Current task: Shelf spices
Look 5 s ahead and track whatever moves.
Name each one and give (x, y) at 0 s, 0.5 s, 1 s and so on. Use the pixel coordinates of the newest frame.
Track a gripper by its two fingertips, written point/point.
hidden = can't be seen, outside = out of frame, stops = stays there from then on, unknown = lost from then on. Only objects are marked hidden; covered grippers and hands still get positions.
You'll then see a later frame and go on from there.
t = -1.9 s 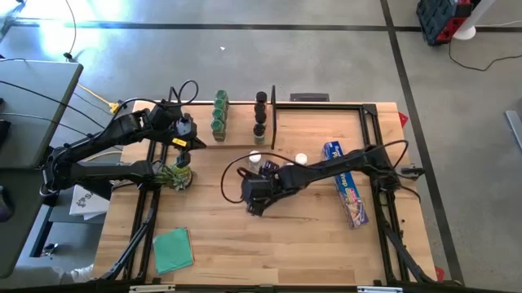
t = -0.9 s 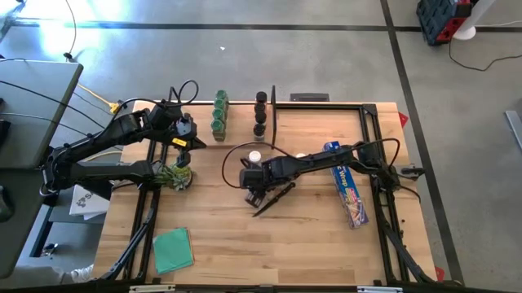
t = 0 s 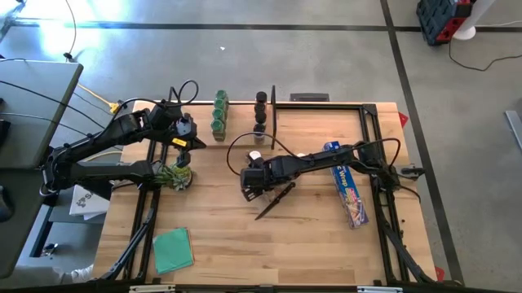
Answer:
white-capped spice jar: (270, 187) (270, 187) (270, 187) hidden (233, 195) (239, 187) (237, 174) (232, 161) (228, 158) (225, 156) (203, 147)
robot's left gripper: (205, 146)/(205, 146) (205, 146)/(205, 146) (205, 146)/(205, 146) (205, 146)/(205, 146) (210, 141)/(210, 141) (220, 135)/(220, 135) (219, 153)/(218, 157) (222, 154)/(222, 169) (222, 153)/(222, 169) (228, 153)/(229, 164) (215, 146)/(216, 158)
robot's right gripper: (256, 189)/(264, 185) (257, 190)/(264, 185) (252, 192)/(257, 185) (238, 184)/(241, 174) (235, 199)/(234, 187) (243, 196)/(240, 184) (238, 169)/(235, 157) (230, 167)/(228, 156) (227, 160)/(226, 149) (223, 161)/(222, 150) (240, 161)/(238, 143)

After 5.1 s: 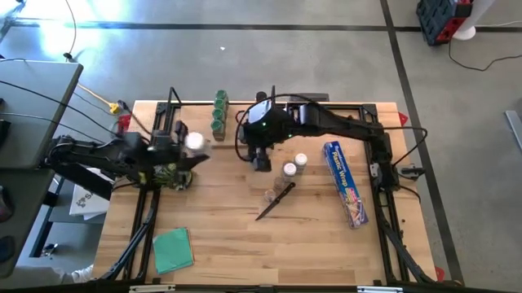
white-capped spice jar: (197, 145) (183, 144) (174, 144) (183, 148) (192, 152) (205, 161) (214, 167) (215, 164) (209, 157) (203, 151) (191, 135)
robot's left gripper: (208, 142)/(208, 155) (196, 142)/(194, 156) (192, 143)/(189, 158) (201, 145)/(198, 160) (204, 147)/(202, 163) (210, 154)/(209, 172) (215, 162)/(213, 180) (221, 164)/(218, 182) (222, 166)/(220, 178) (206, 151)/(206, 162) (184, 127)/(185, 137)
robot's right gripper: (239, 162)/(237, 144) (200, 163)/(203, 143) (195, 162)/(200, 139) (195, 161)/(199, 142) (200, 165)/(202, 152) (224, 173)/(225, 162) (227, 176)/(228, 165) (228, 177)/(229, 166) (230, 179)/(231, 168) (233, 180)/(234, 164) (243, 192)/(245, 173)

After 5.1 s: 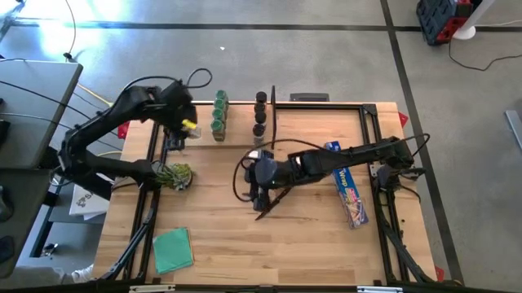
robot's right gripper: (244, 197)/(245, 177) (248, 226)/(250, 205) (248, 224)/(250, 203) stops

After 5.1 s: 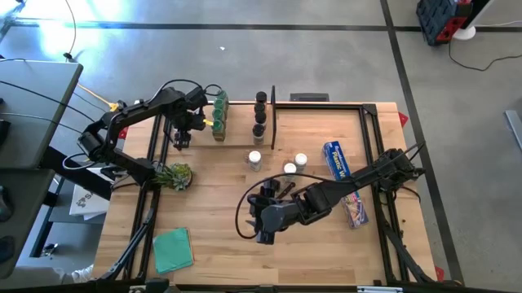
robot's left gripper: (186, 127)/(185, 138) (186, 125)/(185, 136) (187, 125)/(186, 137) (200, 125)/(198, 137) (209, 122)/(209, 133) (211, 122)/(211, 134) (210, 118)/(210, 130) (212, 118)/(212, 129) (208, 117)/(208, 129) (195, 92)/(197, 105) (190, 83)/(194, 95)
robot's right gripper: (246, 220)/(249, 200) (246, 220)/(249, 200) (246, 220)/(249, 200) (246, 220)/(249, 200) (245, 218)/(249, 197) (245, 217)/(248, 197) (245, 217)/(248, 197) (245, 217)/(248, 197) (245, 218)/(249, 198) (247, 191)/(251, 173) (246, 168)/(253, 152)

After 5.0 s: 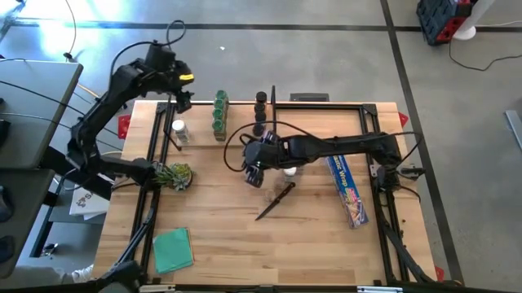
robot's left gripper: (190, 83)/(194, 95) (200, 94)/(202, 102) (208, 105)/(209, 111) (210, 110)/(210, 116) (212, 110)/(212, 116) (213, 106)/(212, 113) (207, 112)/(206, 119) (192, 123)/(192, 129) (194, 139)/(193, 147) (208, 163)/(205, 172) (207, 191)/(202, 201)
robot's right gripper: (246, 168)/(253, 152) (250, 179)/(255, 162) (254, 186)/(258, 168) (254, 185)/(258, 168) (254, 185)/(258, 168) (254, 185)/(258, 168) (254, 185)/(258, 168) (255, 190)/(258, 173) (242, 191)/(247, 173) (227, 180)/(234, 161) (223, 186)/(228, 168)

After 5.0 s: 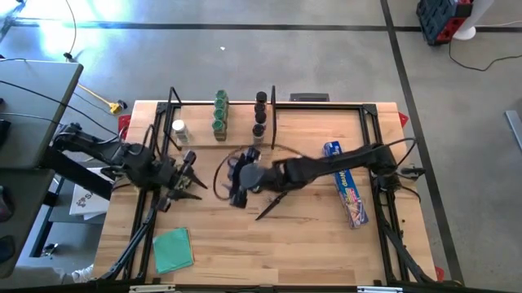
white-capped spice jar: hidden hidden hidden hidden hidden hidden (226, 228) (224, 238) (227, 243) (222, 243) (217, 234)
robot's left gripper: (207, 191)/(202, 201) (201, 192)/(197, 202) (203, 185)/(200, 195) (204, 179)/(202, 189) (204, 179)/(202, 189) (202, 190)/(198, 199) (210, 214)/(201, 227) (227, 223)/(214, 238) (228, 236)/(213, 249) (232, 242)/(216, 253) (230, 242)/(219, 250)
robot's right gripper: (223, 186)/(228, 168) (249, 203)/(256, 186) (249, 171)/(257, 157) (249, 165)/(258, 152) (245, 164)/(251, 157) (230, 199)/(232, 188) (226, 233)/(222, 221) (227, 246)/(222, 235) (228, 249)/(222, 237) (220, 249)/(215, 237) (219, 249)/(215, 235)

